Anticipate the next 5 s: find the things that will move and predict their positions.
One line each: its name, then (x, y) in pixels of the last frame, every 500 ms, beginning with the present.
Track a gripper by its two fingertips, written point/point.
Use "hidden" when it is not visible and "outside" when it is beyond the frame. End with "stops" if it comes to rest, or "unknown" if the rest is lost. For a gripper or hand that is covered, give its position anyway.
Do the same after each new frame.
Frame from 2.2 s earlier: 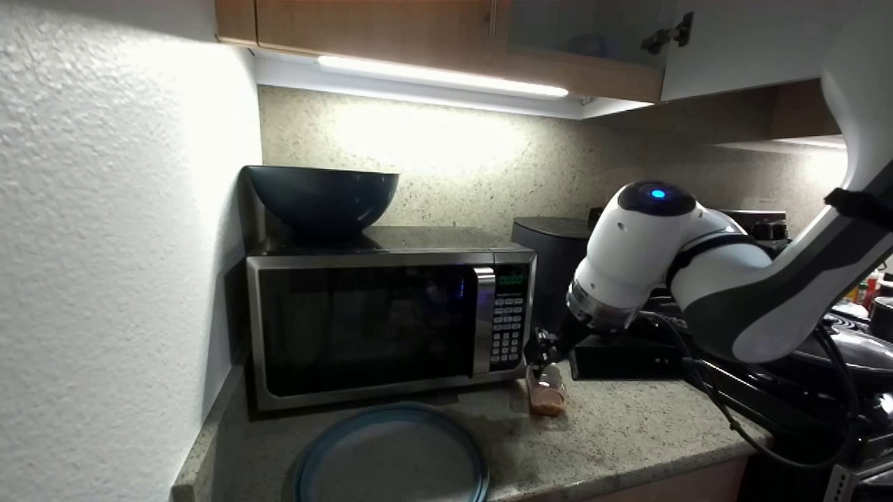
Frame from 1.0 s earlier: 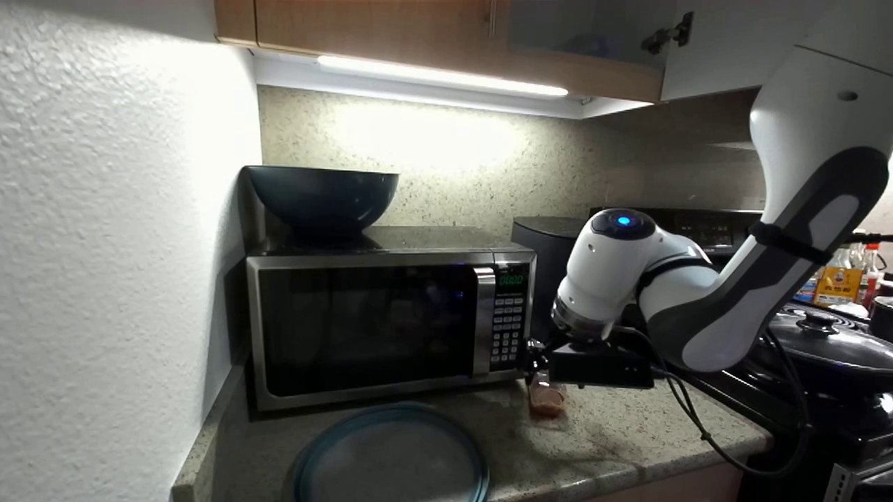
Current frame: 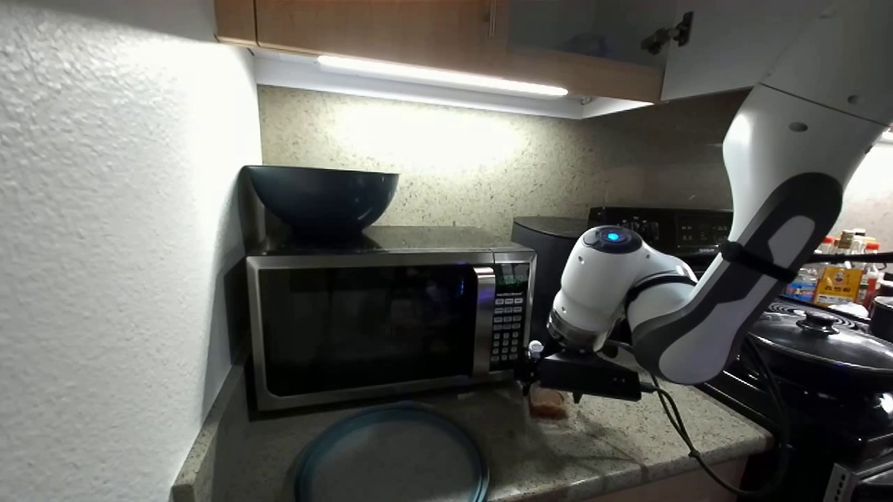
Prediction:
clear plastic bottle with pink contents: (544, 382) (545, 381) (547, 381) (567, 351) (594, 303) (624, 245) (651, 187) (656, 122) (667, 21) (666, 15) hidden
gripper: (573, 398)/(527, 391) (562, 398)/(533, 393) (562, 396)/(533, 392) (580, 375)/(548, 371) (630, 343)/(593, 338) (663, 262)/(625, 258) (669, 232)/(631, 227) (667, 154)/(629, 152) (678, 56)/(641, 54) (675, 35)/(638, 34) outside

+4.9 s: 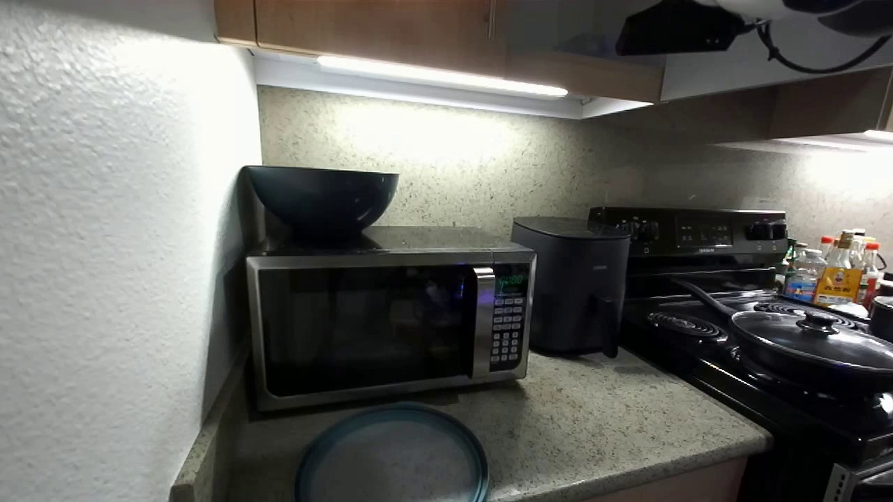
gripper: outside outside outside outside outside outside (562, 1)/outside (559, 39)/(539, 27) (576, 49)/(548, 30) (585, 50)/(554, 28) (578, 45)/(545, 24)

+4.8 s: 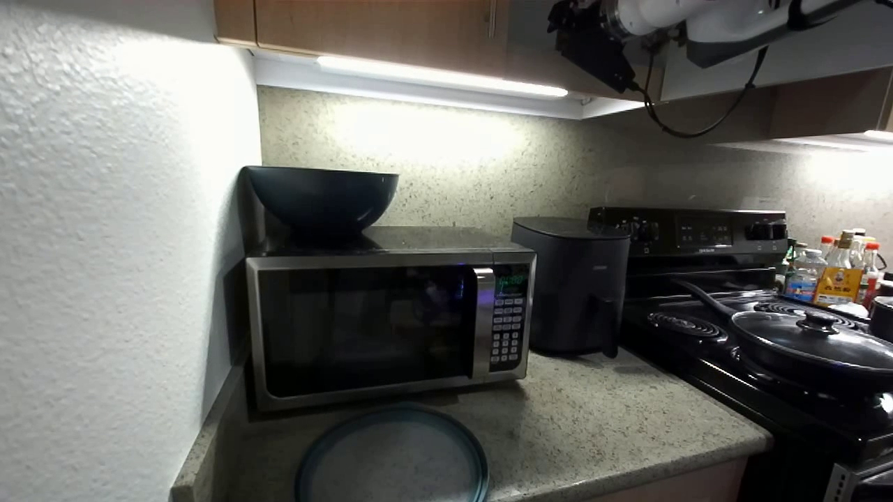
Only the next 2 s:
gripper: (584, 50)/(552, 28) (576, 29)/(542, 9) (585, 11)/outside (614, 11)/outside outside

